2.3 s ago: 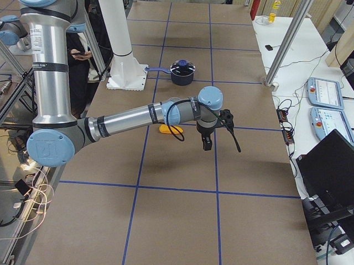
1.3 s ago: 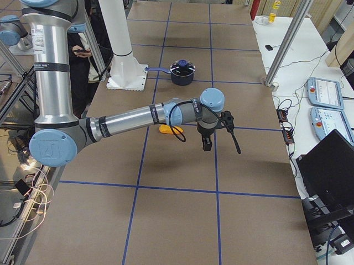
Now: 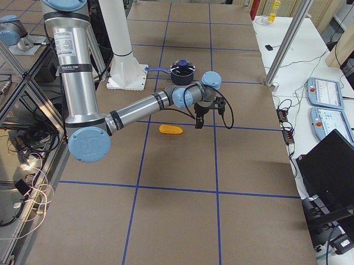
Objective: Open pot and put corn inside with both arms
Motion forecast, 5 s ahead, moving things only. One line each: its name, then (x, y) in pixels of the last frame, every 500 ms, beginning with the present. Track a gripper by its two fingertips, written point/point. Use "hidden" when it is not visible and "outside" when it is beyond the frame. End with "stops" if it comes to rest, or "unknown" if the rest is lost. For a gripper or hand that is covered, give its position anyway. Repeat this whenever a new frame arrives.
yellow corn cob: (171, 130) (171, 130) (171, 130) (171, 130) (171, 130) (171, 130) (171, 130) (171, 130) (171, 129) (171, 128) (175, 124)
robot's left gripper: outside outside outside outside/(200, 2) (201, 6)/(200, 8) (201, 9)/(200, 13) (201, 10)/(200, 13) (201, 10)/(200, 14) (200, 11)/(199, 14) (200, 11)/(199, 15) (199, 16)/(198, 20)
robot's right gripper: (197, 114)/(197, 128) (191, 110)/(190, 123) (188, 110)/(187, 122) (186, 112)/(185, 124) (183, 118)/(181, 130) (180, 120)/(179, 132) (177, 122)/(175, 134) (176, 123)/(174, 134) (175, 126)/(174, 133) (175, 126)/(175, 131) (180, 122)/(179, 127)

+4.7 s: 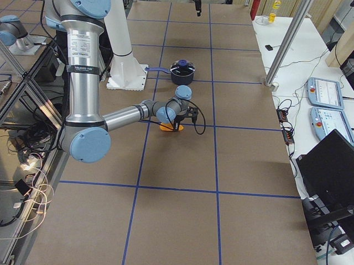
yellow corn cob: (171, 128) (179, 121) (187, 113) (195, 105) (199, 100) (200, 98) stops
robot's left gripper: (200, 13)/(198, 16) (197, 20)/(197, 24) (189, 32)/(188, 37) (185, 41)/(184, 46) (182, 49)/(181, 55) (184, 56)/(182, 63) (184, 58)/(183, 65) (185, 60)/(184, 67) stops
robot's right gripper: (176, 125)/(175, 130) (184, 118)/(183, 124) (194, 110)/(193, 115) (201, 102)/(200, 108) (204, 97)/(203, 103) (204, 96)/(203, 102) stops

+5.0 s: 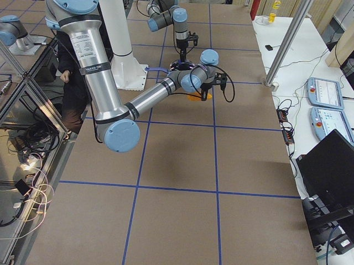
yellow corn cob: (200, 96) (200, 91) (199, 85) (194, 75) (189, 66) (186, 65) (184, 65) (182, 69) (181, 72) stops
glass lid with blue knob: (183, 65) (183, 57) (184, 50) (187, 43) (190, 36) (190, 33) (189, 31) (189, 33) (190, 35) hidden hidden
robot's left gripper: (185, 61)/(184, 66) (185, 56)/(184, 61) (188, 44)/(186, 48) (193, 35)/(190, 40) (195, 29)/(191, 33) (193, 26)/(190, 29) (191, 25)/(188, 28) (191, 26)/(188, 29) (193, 29)/(190, 32) stops
robot's right gripper: (204, 94)/(203, 100) (204, 91)/(204, 97) (204, 83)/(203, 89) (200, 73)/(200, 78) (194, 63)/(193, 68) (189, 63)/(189, 68) (188, 65)/(187, 69) (189, 59)/(188, 67) (193, 54)/(192, 65) stops

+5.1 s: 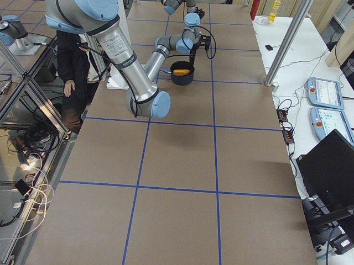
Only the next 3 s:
robot's left gripper: (194, 31)/(191, 34) (194, 30)/(191, 34) (197, 25)/(193, 29) (201, 11)/(196, 15) (201, 3)/(196, 7) outside/(195, 2) outside
robot's right gripper: (194, 53)/(193, 64) (195, 53)/(193, 64) (198, 53)/(196, 65) (207, 66)/(208, 78) (217, 84)/(219, 97) (219, 114)/(223, 128) (211, 134)/(213, 151)

